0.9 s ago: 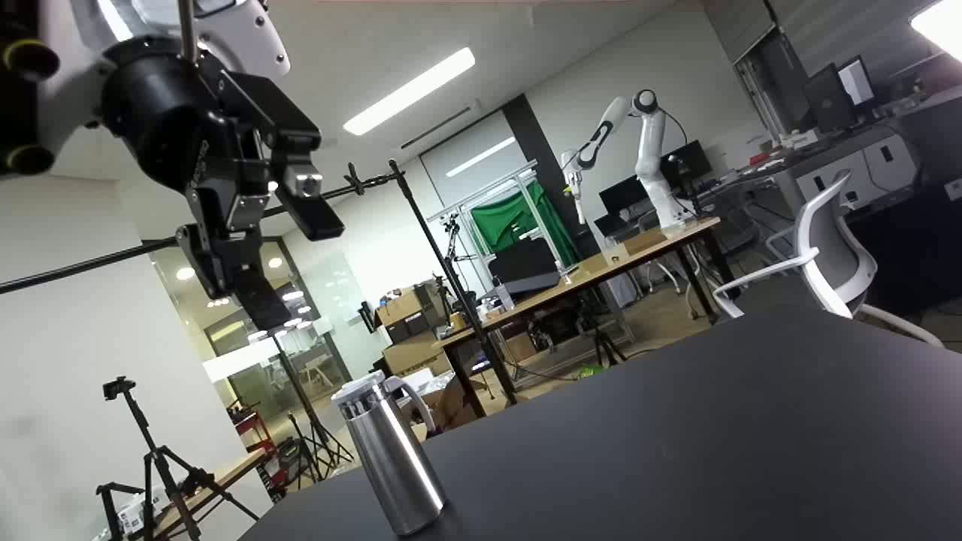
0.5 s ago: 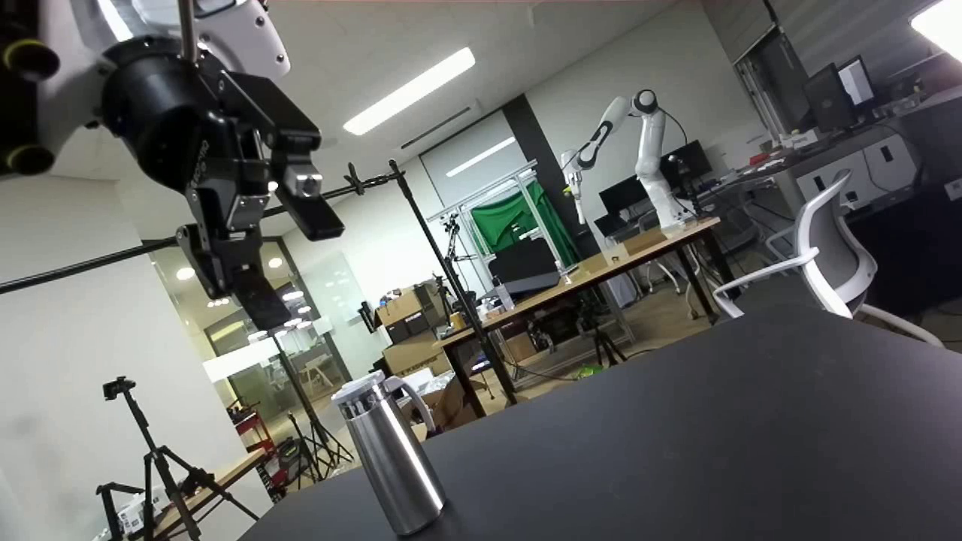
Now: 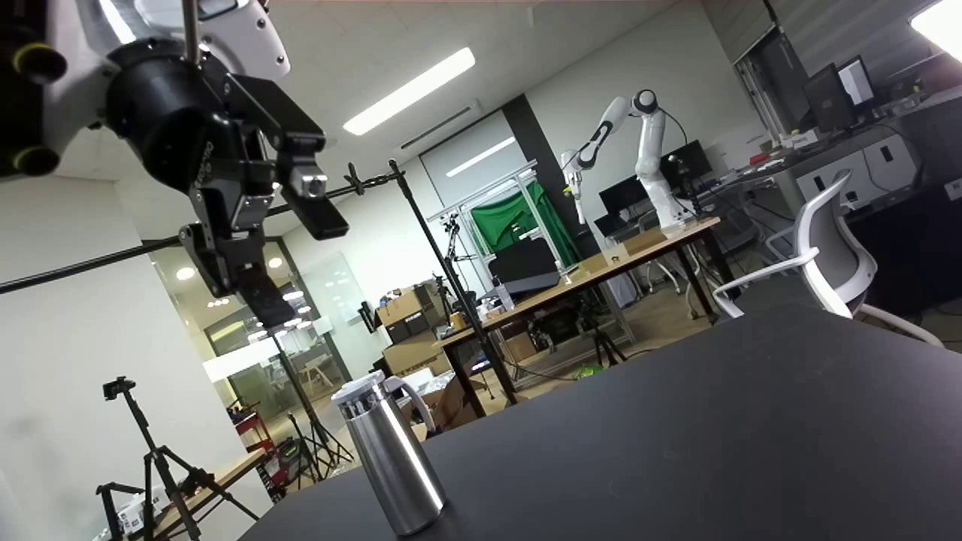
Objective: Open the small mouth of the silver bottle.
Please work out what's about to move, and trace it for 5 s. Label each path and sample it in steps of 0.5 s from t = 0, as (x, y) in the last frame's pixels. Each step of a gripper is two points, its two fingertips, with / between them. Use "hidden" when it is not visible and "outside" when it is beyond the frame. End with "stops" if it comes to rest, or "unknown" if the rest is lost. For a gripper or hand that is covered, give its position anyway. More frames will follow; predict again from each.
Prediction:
gripper: (333, 239)/(283, 320) (366, 239)/(342, 266) (335, 288)/(334, 288) (335, 295)/(335, 296) (335, 295)/(335, 295) (319, 310)/(319, 310) (322, 349)/(322, 349) (342, 370)/(342, 370) (349, 378)/(348, 378) stops

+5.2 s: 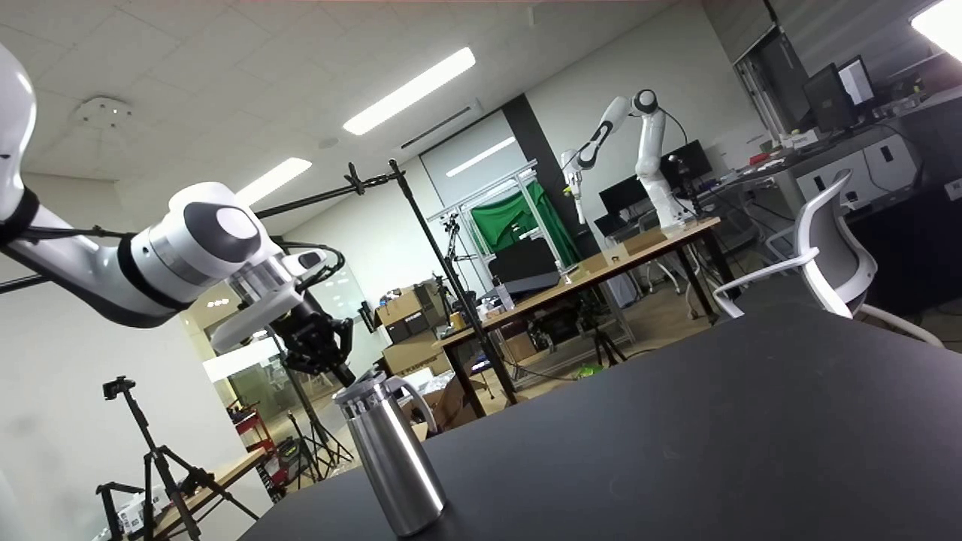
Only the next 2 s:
gripper: (351, 383)/(351, 383) (350, 383)/(350, 383) (335, 352)/(335, 352) (326, 318)/(300, 334) (317, 298)/(264, 331)

